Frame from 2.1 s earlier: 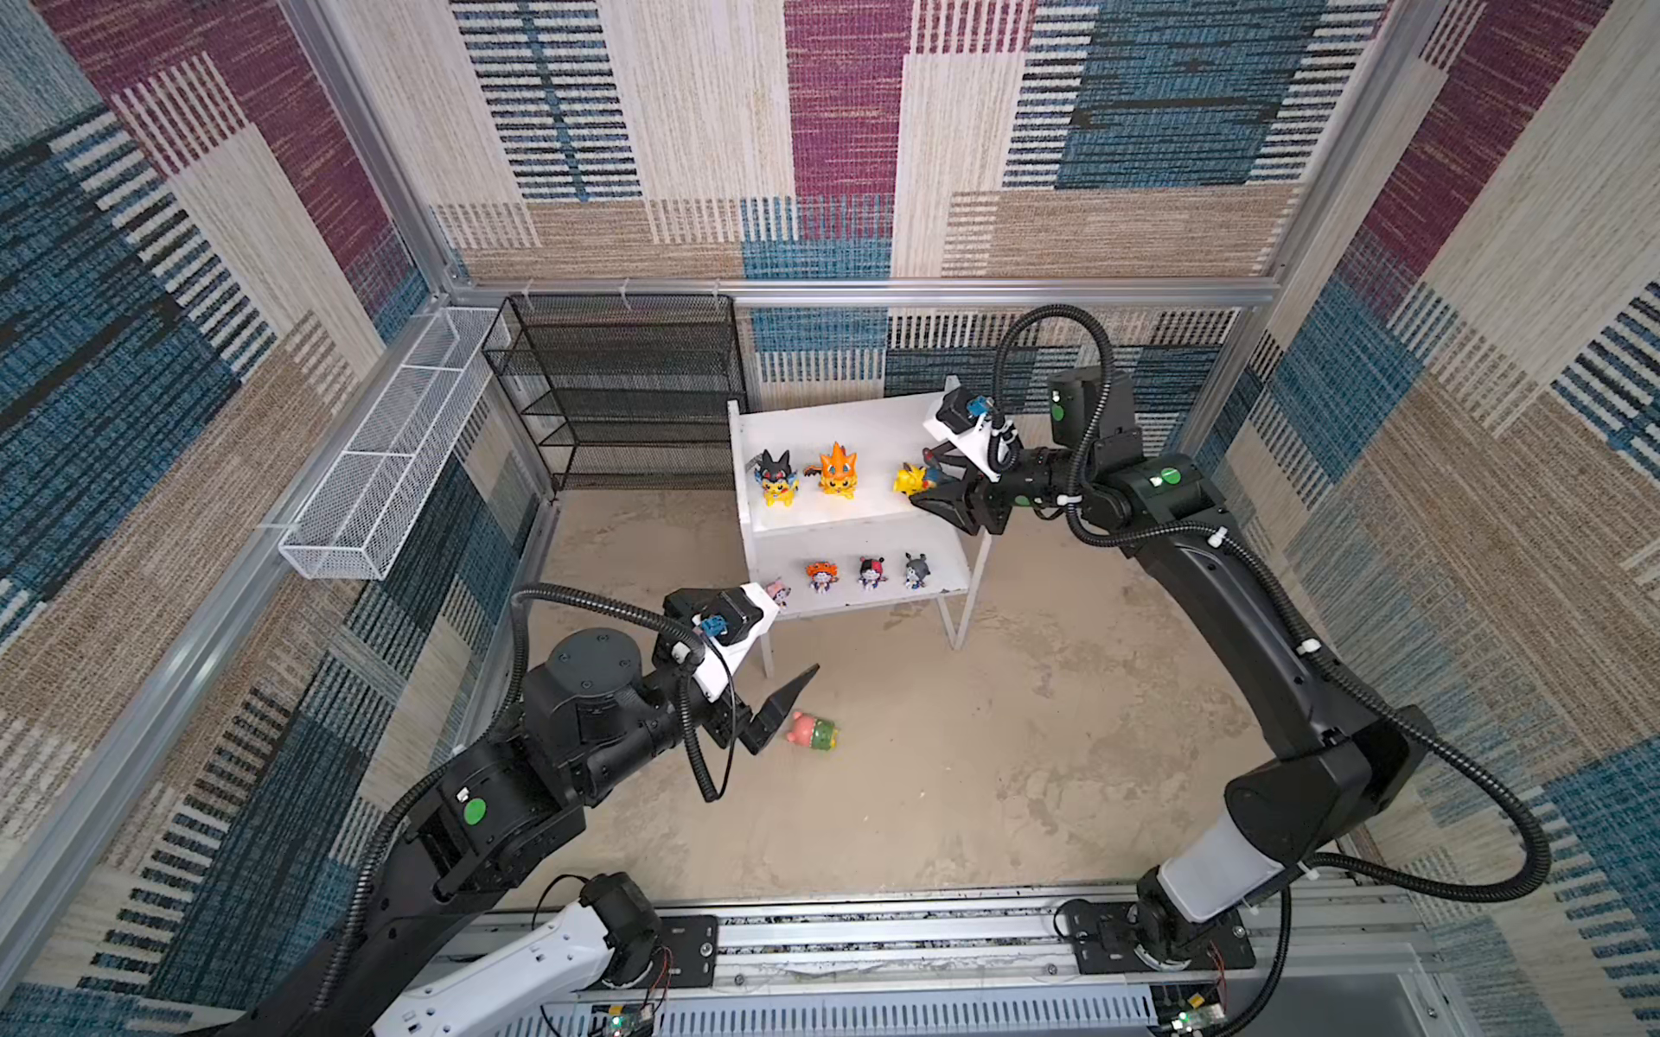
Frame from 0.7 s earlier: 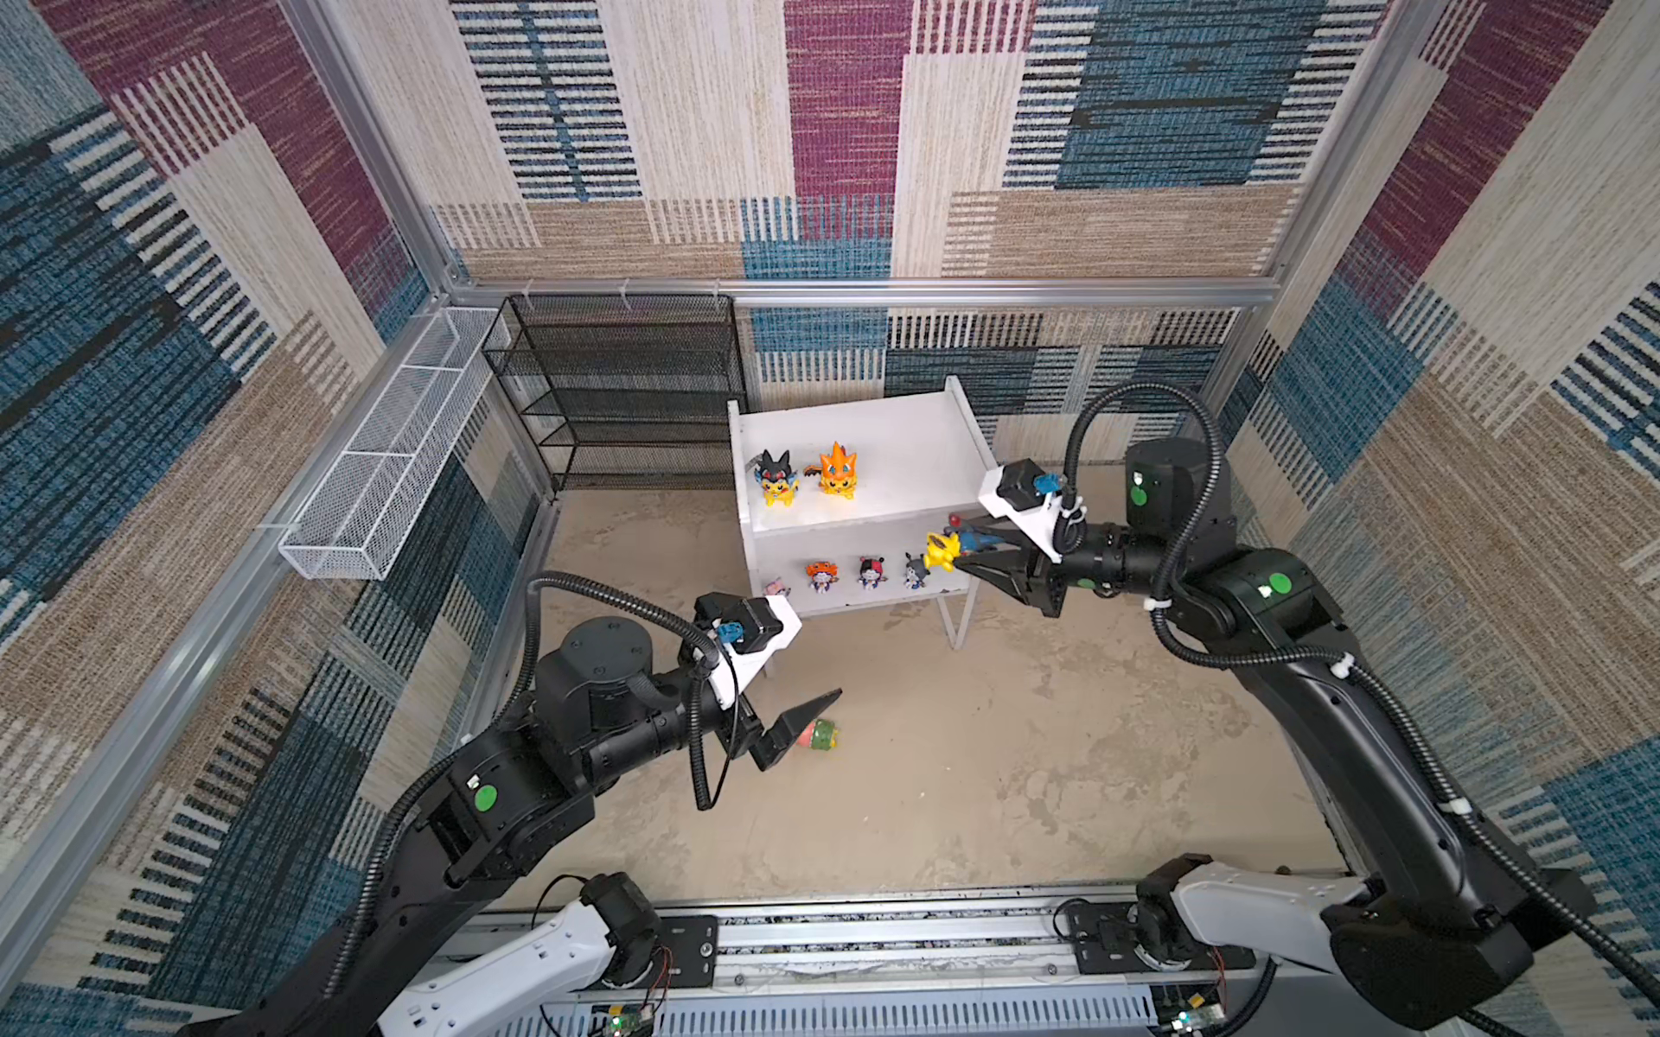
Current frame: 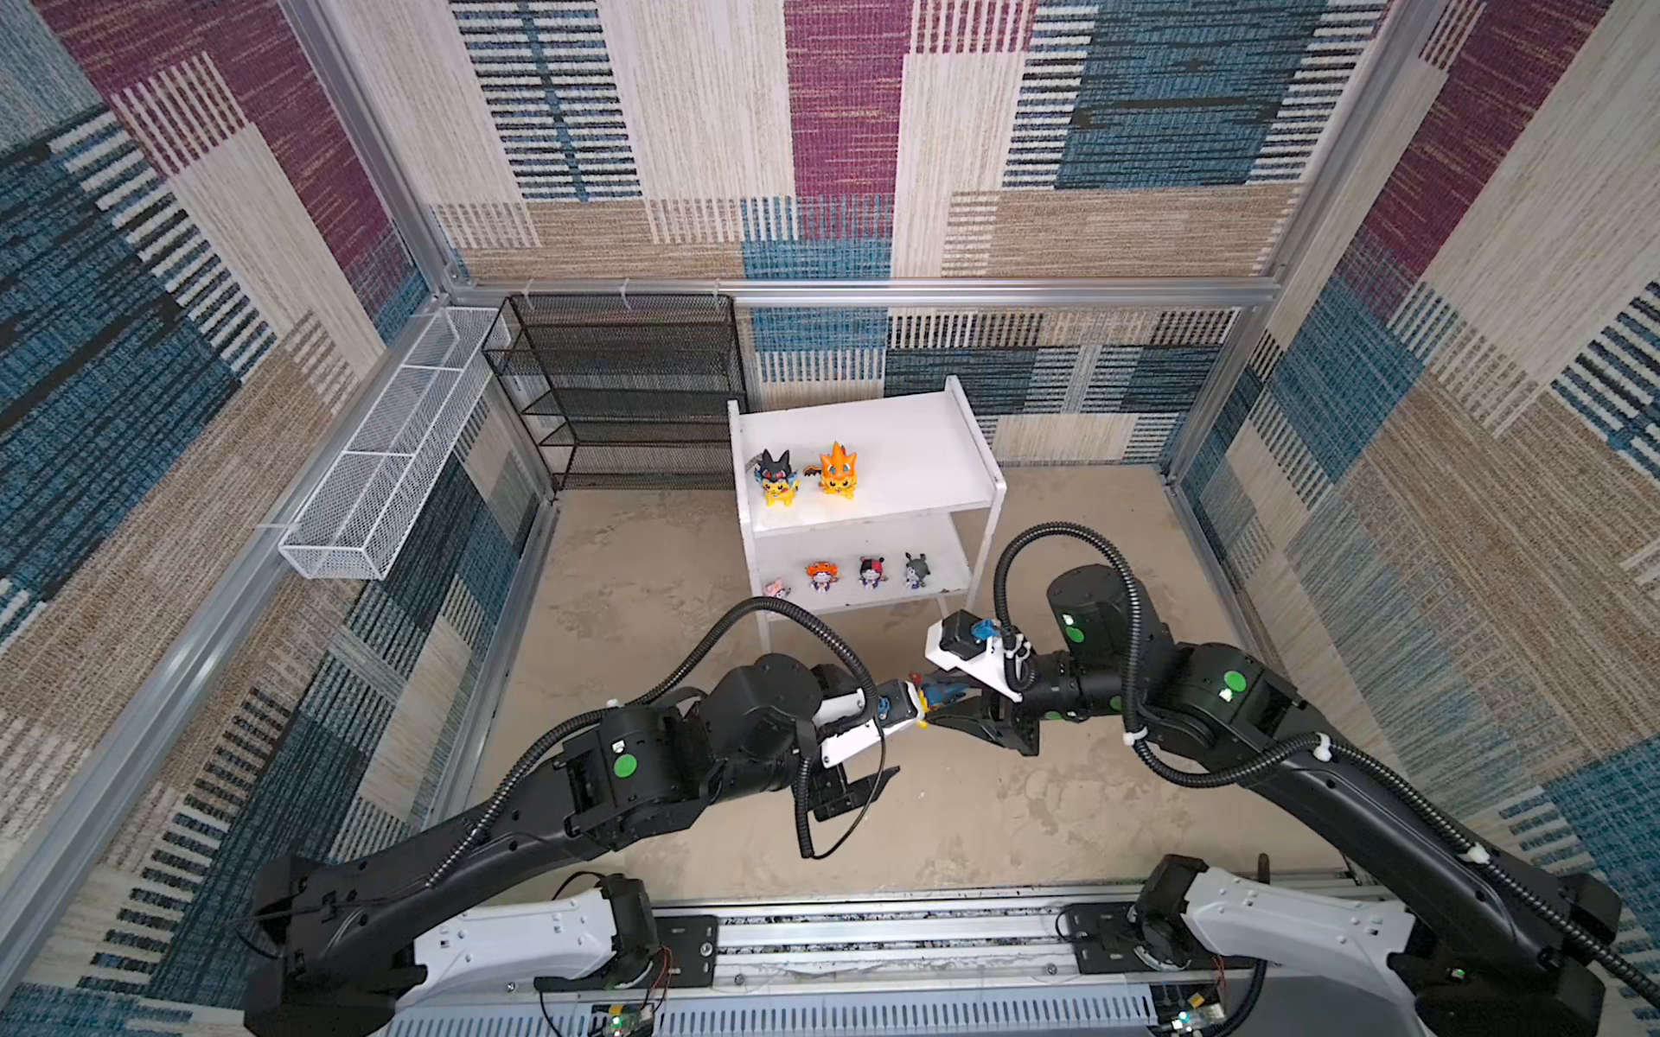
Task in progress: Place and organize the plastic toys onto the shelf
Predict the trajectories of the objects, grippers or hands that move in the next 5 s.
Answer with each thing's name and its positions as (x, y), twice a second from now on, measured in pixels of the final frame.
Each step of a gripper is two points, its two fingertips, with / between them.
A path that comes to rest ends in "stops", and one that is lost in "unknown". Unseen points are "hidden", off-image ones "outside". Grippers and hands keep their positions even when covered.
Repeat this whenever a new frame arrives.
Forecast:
yellow toy with blue hood: (931, 697) (903, 710) (900, 713) (871, 724) (842, 734) (840, 734) (836, 730) (840, 688) (898, 546) (907, 469) (895, 467)
robot's left gripper: (866, 692)/(892, 768) (880, 716)/(896, 764) (886, 734)/(892, 751) (855, 736)/(864, 755) (832, 742)/(841, 762) (830, 743)/(839, 763) (831, 745)/(839, 766) (808, 701)/(844, 776) (781, 633)/(844, 710) (785, 608)/(847, 687) (769, 608)/(832, 688)
robot's right gripper: (926, 717)/(930, 685) (902, 737)/(905, 704) (905, 745)/(908, 712) (912, 762)/(926, 671) (871, 760)/(864, 680) (842, 768)/(826, 708) (835, 758)/(823, 719) (835, 709)/(831, 669) (891, 541)/(906, 508) (890, 480)/(909, 453) (879, 475)/(896, 449)

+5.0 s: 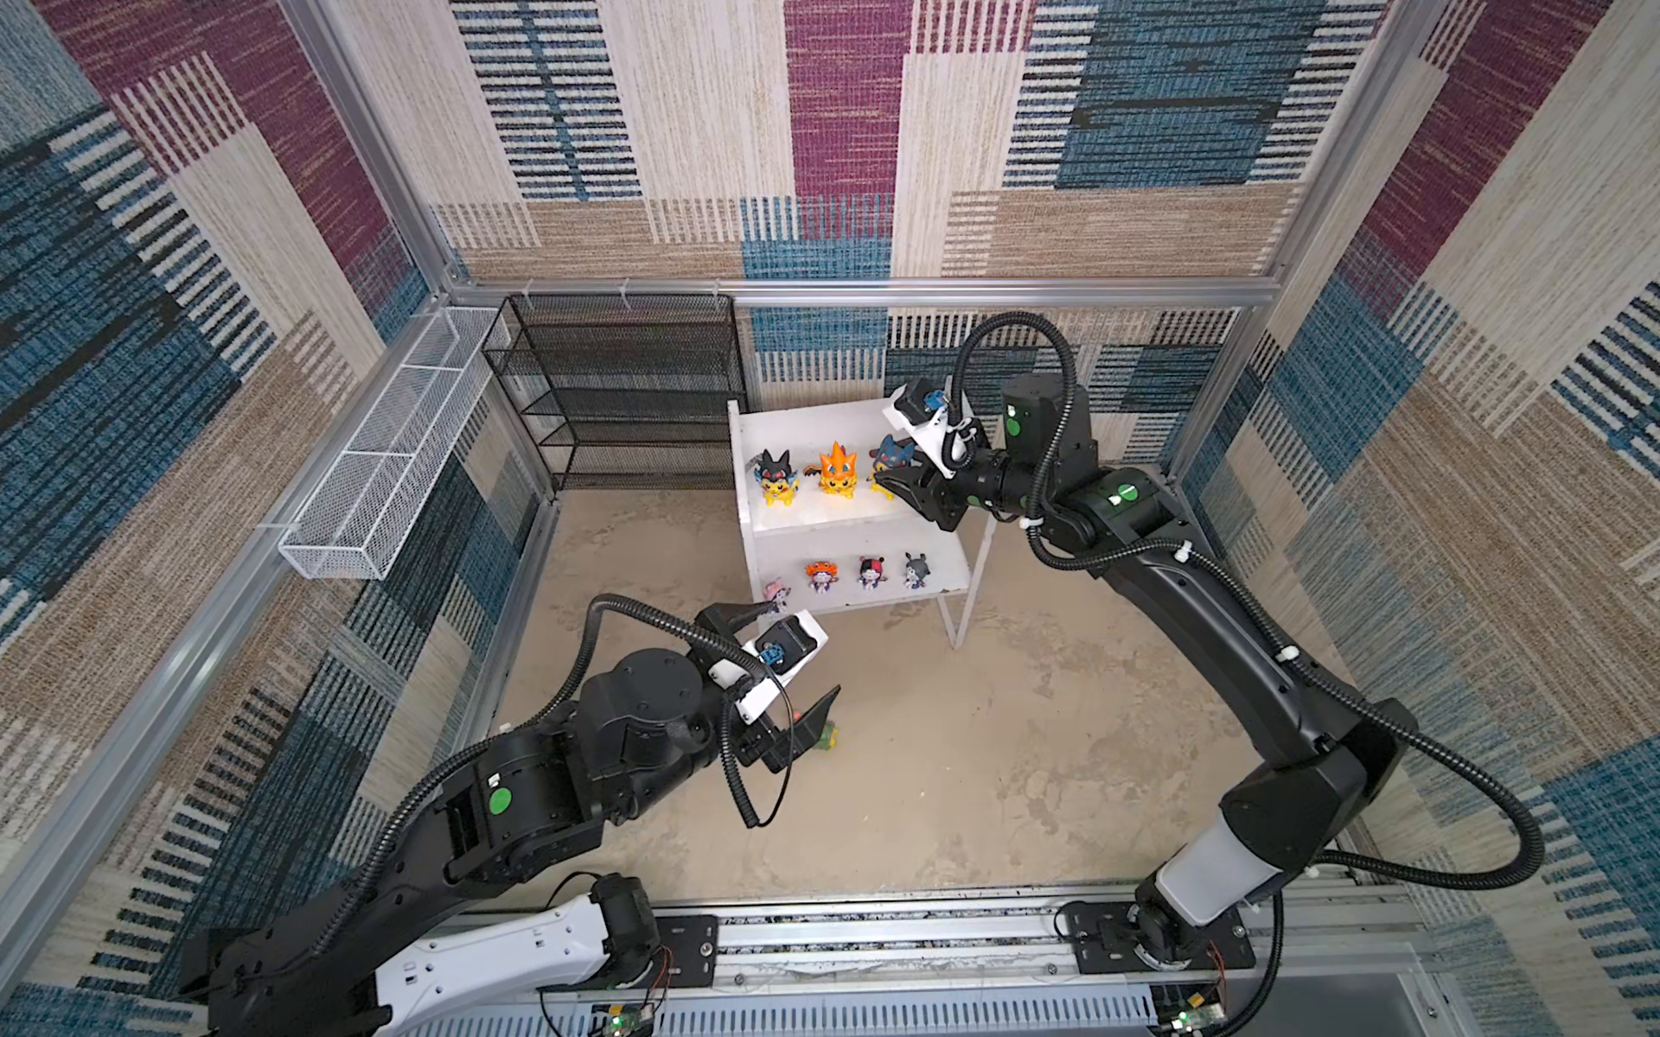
robot's left gripper: (770, 608)/(833, 688) (767, 611)/(829, 691) (768, 613)/(830, 692) (768, 614)/(830, 693) (767, 614)/(829, 694) (767, 614)/(829, 692) (736, 632)/(804, 701) (730, 674)/(800, 730) (694, 683)/(768, 730) (663, 685)/(741, 729) (662, 684)/(740, 728)
robot's right gripper: (879, 475)/(897, 449) (884, 475)/(901, 449) (884, 473)/(902, 445) (882, 475)/(903, 443) (881, 475)/(904, 440) (882, 470)/(911, 426) (916, 479)/(962, 416) (924, 718)/(948, 637) (861, 797)/(885, 734) (816, 749)/(846, 698) (818, 737)/(830, 713)

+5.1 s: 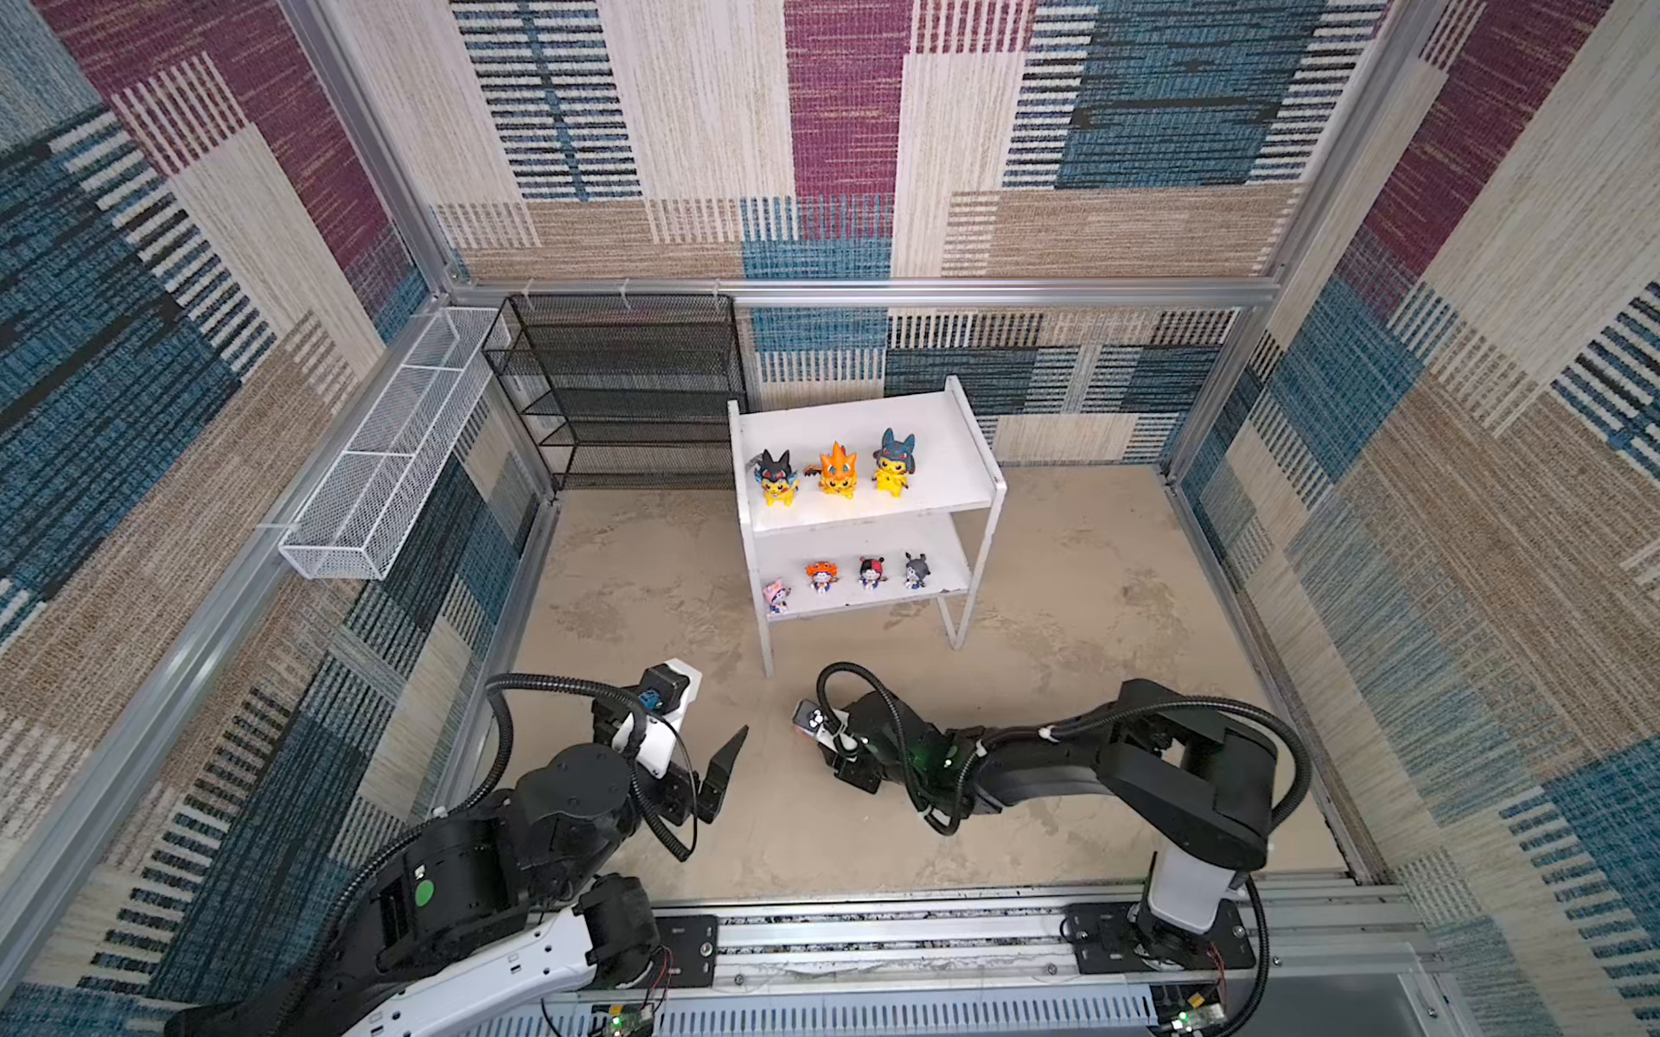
pink and green toy: (825, 741) (844, 777) (903, 806) (908, 796) (910, 798) (908, 806) hidden (872, 796) (875, 797) (877, 798) (891, 799)
robot's left gripper: (668, 684)/(745, 731) (756, 715)/(805, 795) (828, 771)/(838, 877) (873, 763)/(879, 858) (898, 789)/(899, 823) (870, 789)/(872, 817) (852, 769)/(857, 796) (848, 778)/(853, 806) (835, 785)/(838, 813) (855, 780)/(860, 810) (856, 761)/(867, 818)
robot's right gripper: (822, 744)/(833, 718) (858, 808)/(863, 783) (911, 825)/(904, 809) (907, 815)/(896, 801) (913, 822)/(900, 808) (913, 812)/(902, 761) (892, 835)/(899, 775) (875, 828)/(882, 768) (870, 837)/(879, 768) (866, 838)/(868, 767) (865, 816)/(866, 780)

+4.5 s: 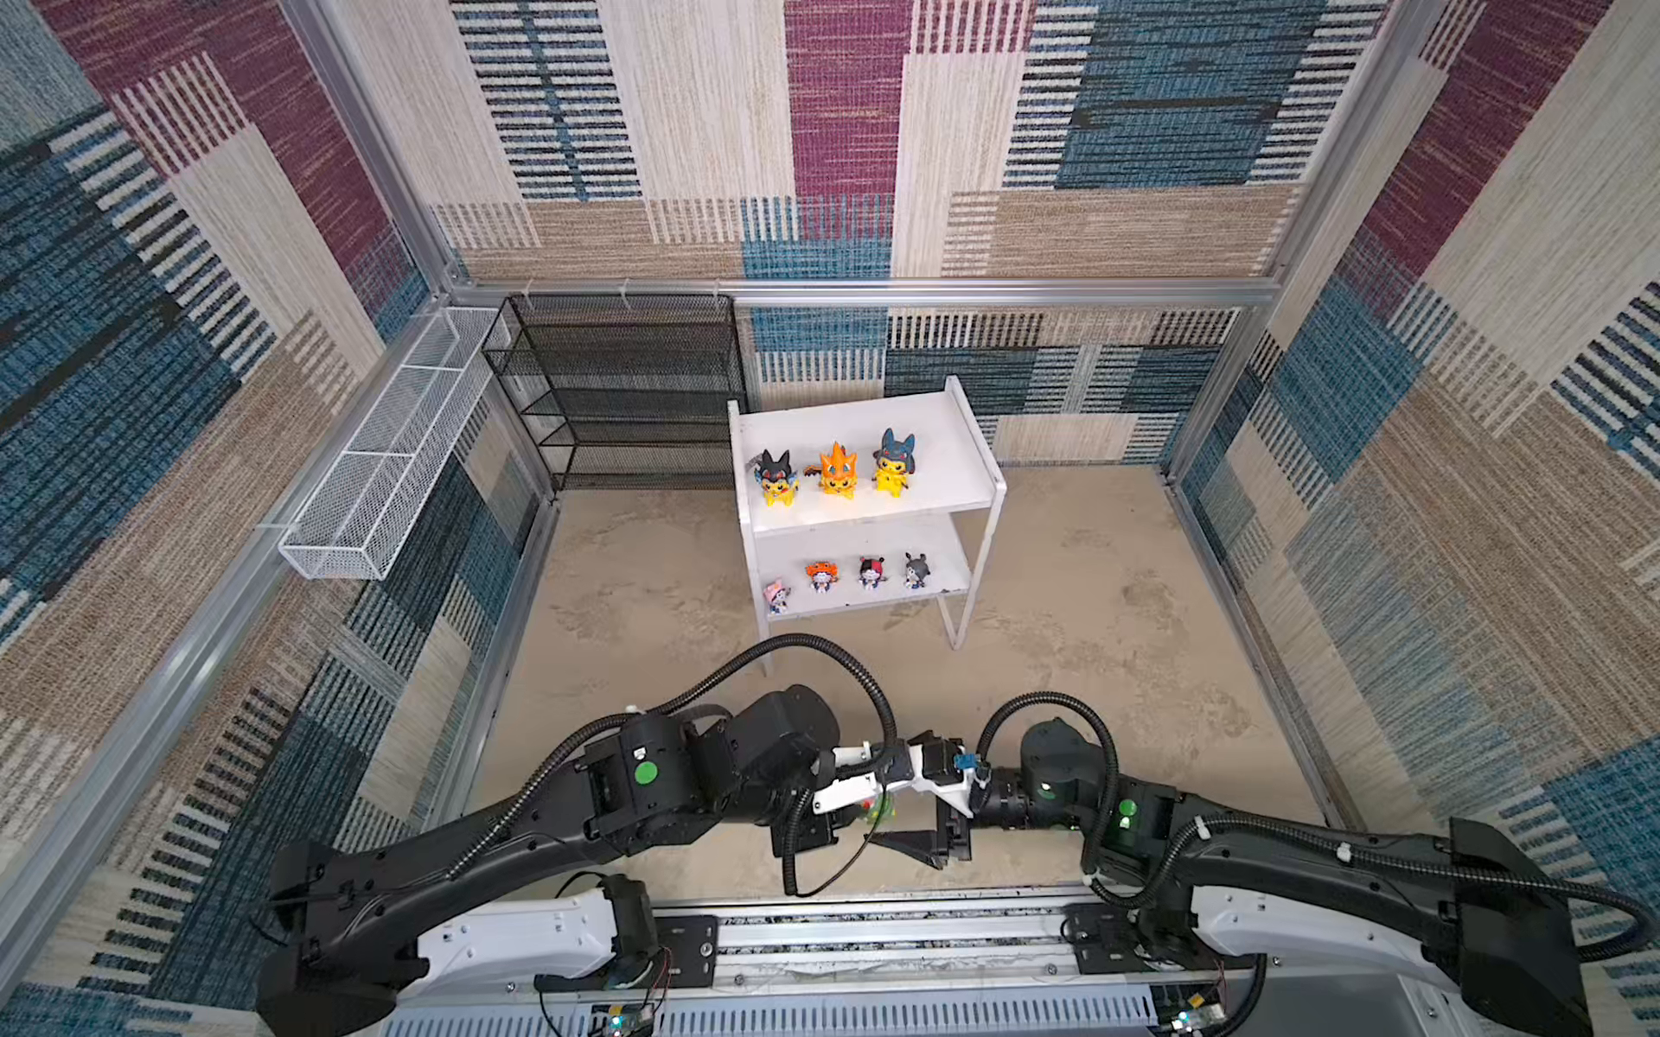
pink and green toy: (877, 798) (891, 799) (905, 800) (915, 804) (915, 814) (911, 812) (906, 797) (910, 748) (928, 600) (951, 482) (962, 464)
robot's left gripper: (855, 780)/(860, 810) (856, 761)/(867, 818) (847, 760)/(860, 816) (881, 780)/(886, 825) (891, 802)/(891, 805) (888, 801)/(889, 807) (886, 793)/(887, 798) (874, 754)/(882, 807) (829, 713)/(853, 810) (810, 665)/(849, 759) (784, 576)/(849, 654)
robot's right gripper: (866, 838)/(868, 767) (865, 816)/(866, 780) (904, 817)/(903, 779) (912, 837)/(907, 798) (913, 845)/(906, 805) (907, 842)/(898, 781) (888, 830)/(883, 785) (886, 799)/(885, 760) (901, 584)/(913, 552) (926, 484)/(943, 460) (936, 468)/(954, 447)

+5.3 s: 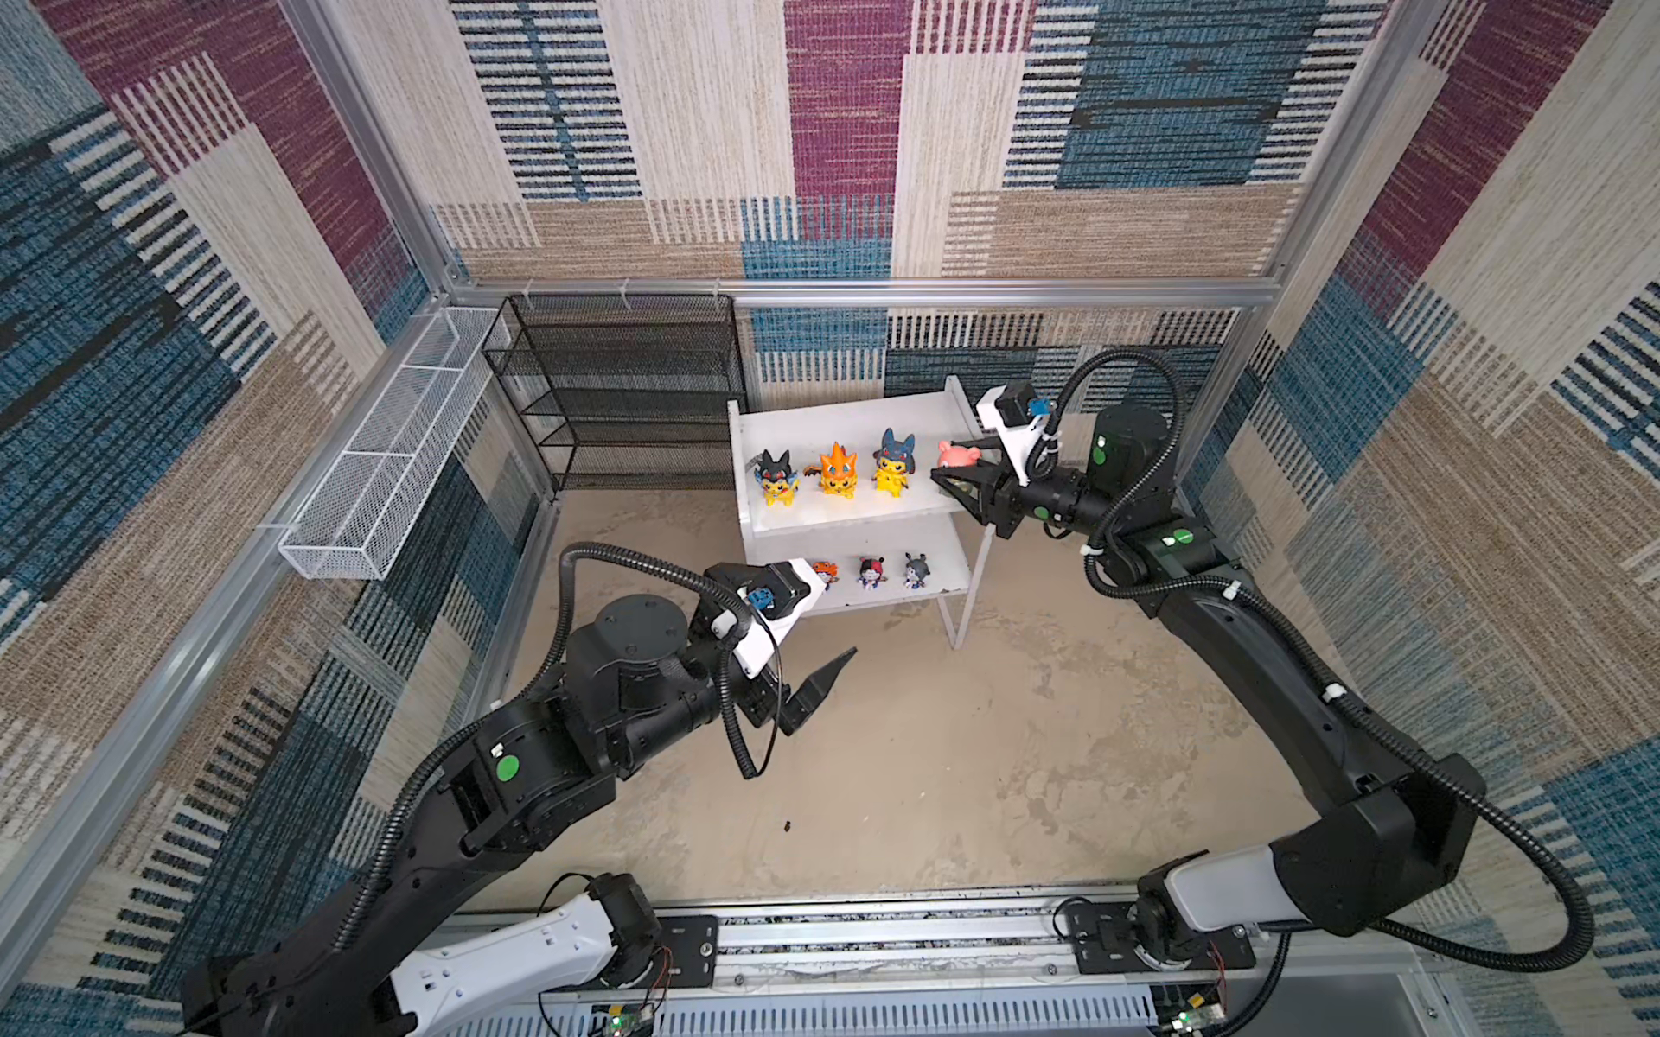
robot's left gripper: (785, 573)/(850, 652) (785, 577)/(849, 656) (784, 576)/(849, 655) (783, 577)/(848, 655) (784, 578)/(848, 657) (784, 579)/(849, 657) (783, 580)/(847, 658) (782, 580)/(846, 659) (780, 579)/(844, 659) (724, 577)/(800, 645) (627, 592)/(717, 621)
robot's right gripper: (934, 471)/(952, 450) (932, 467)/(949, 447) (932, 464)/(949, 444) (932, 464)/(951, 443) (932, 467)/(953, 442) (930, 466)/(958, 434) (930, 459)/(962, 423) (928, 456)/(962, 417) (928, 449)/(971, 403) (1004, 400)/(1080, 366) (1133, 504)/(1212, 520)

